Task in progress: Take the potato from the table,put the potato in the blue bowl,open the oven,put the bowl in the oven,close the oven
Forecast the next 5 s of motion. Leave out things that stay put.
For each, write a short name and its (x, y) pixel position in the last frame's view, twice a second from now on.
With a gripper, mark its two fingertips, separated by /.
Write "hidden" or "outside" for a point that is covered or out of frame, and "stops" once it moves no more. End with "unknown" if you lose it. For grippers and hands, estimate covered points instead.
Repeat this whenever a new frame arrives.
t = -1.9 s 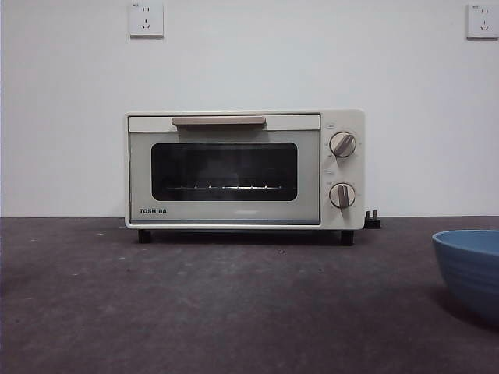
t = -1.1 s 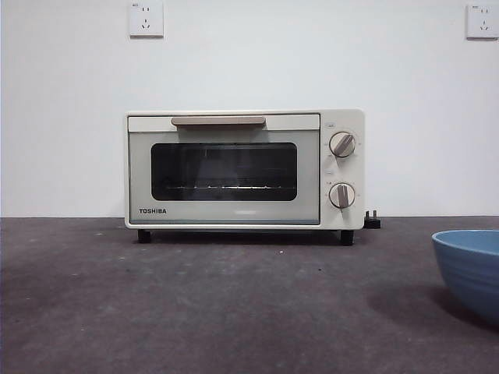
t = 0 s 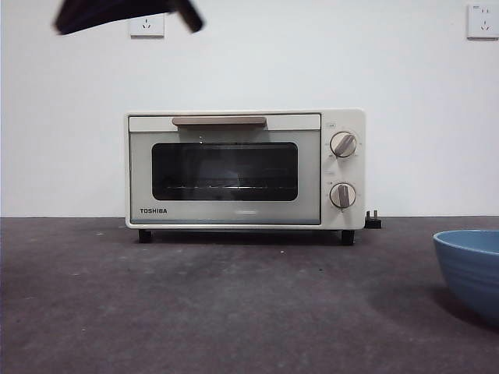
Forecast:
brown potato: hidden hidden hidden hidden hidden (75, 60) (268, 13) (410, 101) (490, 187) (484, 240) (489, 250)
right gripper: (58, 30)/(196, 28) (0, 129)/(15, 74) (0, 224)/(0, 185) (0, 265)/(0, 234) (0, 269)/(0, 242) (31, 55)/(121, 51) outside outside outside (472, 234)/(497, 231) (470, 232)/(497, 229)

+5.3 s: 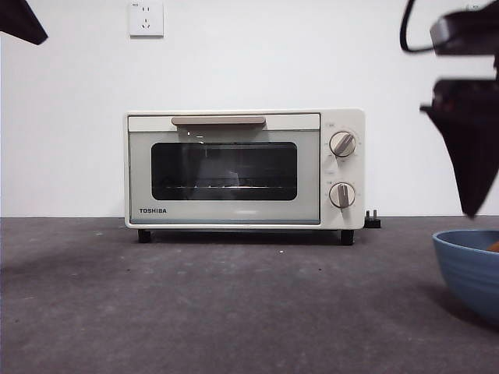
oven door with glass window: (224, 169) (224, 169) (224, 169) (223, 169) (222, 169) (219, 172) (209, 205) (206, 231) stops
left gripper: (39, 44)/(46, 37) (134, 56)/(138, 50) (189, 87)/(193, 83) (200, 115)/(204, 112) (198, 120)/(203, 117) (194, 131)/(200, 127) (168, 204)/(175, 199) (162, 236)/(168, 231) (154, 162)/(163, 156) (83, 82)/(92, 77) (2, 9)/(12, 3)

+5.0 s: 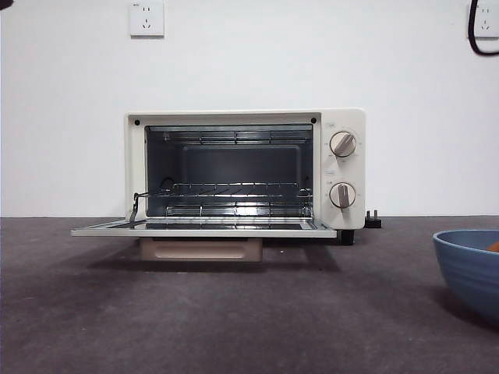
brown potato: (497, 254) (496, 254) (494, 253) hidden (251, 142) (257, 151) (257, 155) hidden hidden hidden hidden
blue bowl: (483, 274) (483, 274) (467, 250) (386, 158) (253, 155) (260, 164) (261, 168) (256, 171) stops
left gripper: (2, 9)/(12, 3) (2, 9)/(10, 4) (2, 9)/(9, 5) (2, 10)/(9, 5) (2, 11)/(9, 7) (2, 14)/(9, 9) (2, 14)/(9, 9) (2, 14)/(9, 9) (2, 14)/(9, 10) (2, 16)/(10, 11) (2, 46)/(12, 40)
right gripper: outside outside outside (447, 164)/(441, 155) (291, 167)/(287, 159) (288, 174)/(283, 166) (282, 179)/(277, 167) (280, 173)/(270, 160) (278, 170)/(264, 157) (288, 113)/(275, 104) outside

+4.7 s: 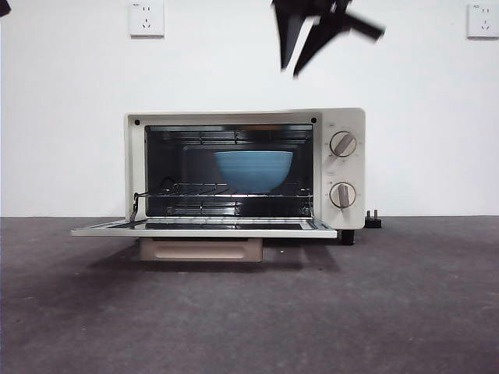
blue bowl: (253, 171) (253, 171) (253, 171) (253, 171) (253, 171) (253, 171) (254, 167) (255, 161) (255, 159) (256, 162) (257, 164)
oven door with glass window: (206, 233) (206, 233) (206, 233) (206, 233) (206, 233) (206, 233) (208, 219) (211, 196) (217, 176) (222, 169) (224, 169)
left gripper: (2, 16)/(10, 11) (3, 65)/(13, 59) (41, 124)/(51, 118) (39, 216)/(47, 211) (55, 252)/(61, 247) (70, 252)/(75, 247) (85, 236)/(89, 232) (101, 204)/(105, 200) (117, 157)/(120, 154) (126, 115)/(130, 112) (121, 89)/(125, 86)

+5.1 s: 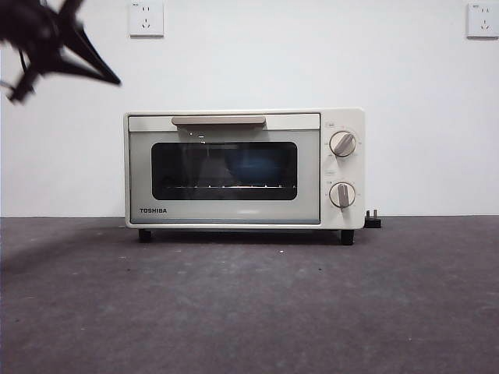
left gripper: (117, 84)/(121, 81) (57, 4)/(62, 1) outside outside outside outside outside outside outside outside outside

